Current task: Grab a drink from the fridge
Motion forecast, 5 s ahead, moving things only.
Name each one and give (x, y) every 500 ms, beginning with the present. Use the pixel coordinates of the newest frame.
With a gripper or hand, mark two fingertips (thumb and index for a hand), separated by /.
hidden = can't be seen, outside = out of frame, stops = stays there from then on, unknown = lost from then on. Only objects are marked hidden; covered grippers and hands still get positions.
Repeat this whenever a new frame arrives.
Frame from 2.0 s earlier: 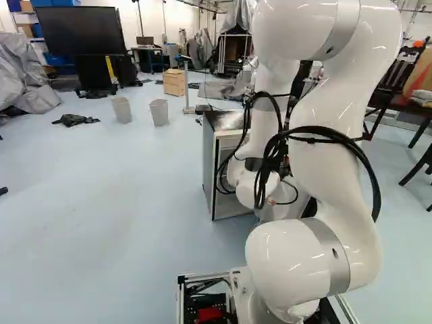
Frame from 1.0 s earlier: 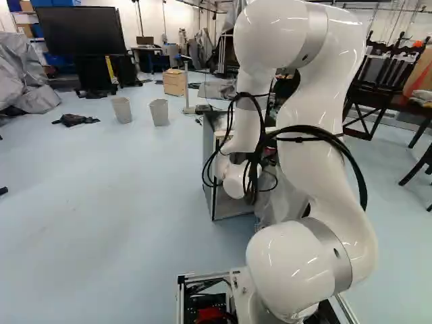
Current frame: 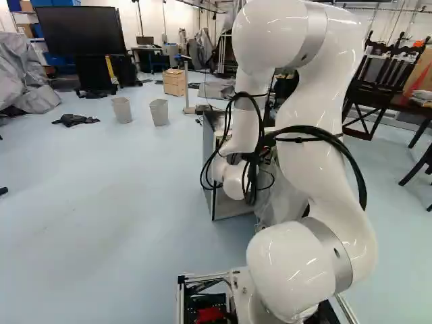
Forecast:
human hand: outside outside outside (13, 174)/(13, 190) (10, 163)/(9, 178) outside outside outside outside outside outside
robot's right gripper: (259, 144)/(269, 145) (253, 144)/(263, 145) (246, 144)/(255, 146) (237, 147)/(246, 147) (228, 149)/(238, 150) (229, 143)/(238, 144) (229, 141)/(239, 141) (229, 135)/(239, 136) (229, 129)/(239, 129) (228, 122)/(238, 123) (227, 118)/(237, 118)

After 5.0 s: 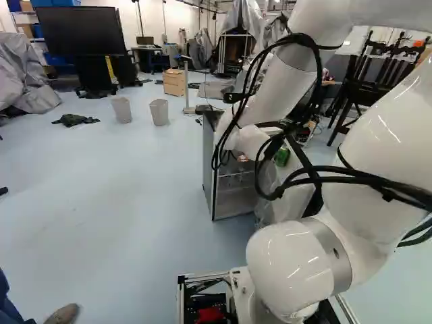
robot's right gripper: (227, 118)/(237, 118) (228, 119)/(238, 119) (230, 118)/(240, 118) (231, 115)/(241, 116) (232, 113)/(241, 113) (232, 114)/(241, 114) (232, 115)/(241, 115) (227, 115)/(246, 115) (226, 119)/(252, 119) (235, 117)/(262, 117) (247, 115)/(275, 117)

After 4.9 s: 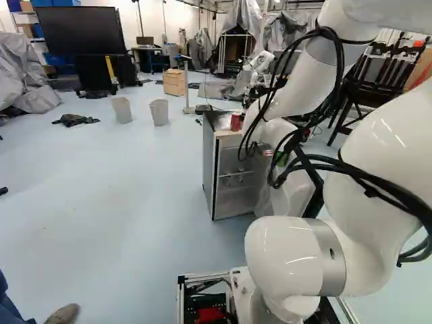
robot's right gripper: (245, 115)/(273, 116) (257, 118)/(286, 121) (267, 122)/(296, 128) (277, 124)/(306, 132) (289, 122)/(318, 136) (299, 128)/(325, 147) (311, 131)/(336, 151) (318, 141)/(342, 163) (315, 148)/(339, 170) (312, 154)/(335, 176) (311, 156)/(334, 178)

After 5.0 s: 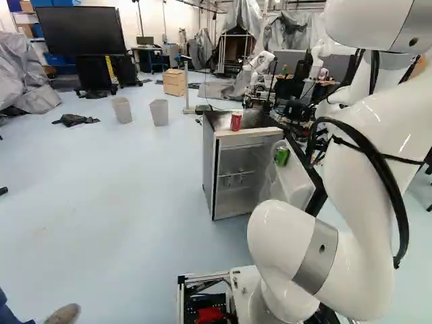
black mini fridge door: (288, 197) (288, 197) (284, 197) (276, 196) (269, 195) (263, 194) (257, 193) (253, 191) (250, 189) (248, 186) (247, 185)
green drink can: (282, 157) (282, 157) (280, 156) (277, 154) (275, 153) (273, 151) hidden hidden hidden hidden hidden
robot's right gripper: (311, 156)/(334, 178) (307, 156)/(330, 178) (303, 157)/(327, 178) (299, 157)/(323, 178) (295, 157)/(318, 178) (288, 156)/(312, 176) (281, 155)/(305, 174) (274, 153)/(297, 171) (266, 151)/(289, 168) (258, 150)/(282, 166) (250, 151)/(274, 165)

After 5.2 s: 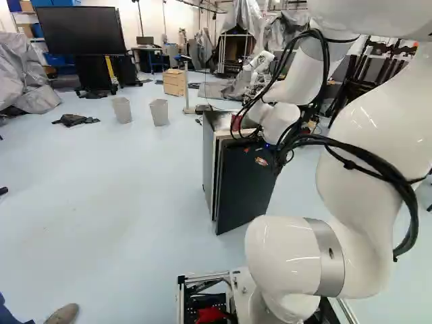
robot's right gripper: (247, 152)/(272, 166) (244, 156)/(270, 166) (244, 154)/(270, 161) (243, 154)/(269, 160) (239, 153)/(264, 158) (235, 151)/(260, 156) (233, 151)/(258, 155) (232, 151)/(256, 155) (229, 150)/(254, 154) (230, 152)/(255, 156) (230, 153)/(256, 156)

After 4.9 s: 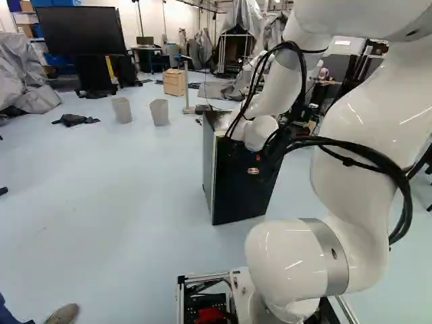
robot's right gripper: (230, 154)/(256, 158) (228, 143)/(254, 146) (230, 128)/(256, 130) (229, 121)/(255, 123) (225, 119)/(251, 120) (224, 117)/(248, 117) (222, 118)/(246, 119) (223, 118)/(245, 118) (229, 117)/(238, 117) (229, 111)/(239, 111) (230, 106)/(239, 106)

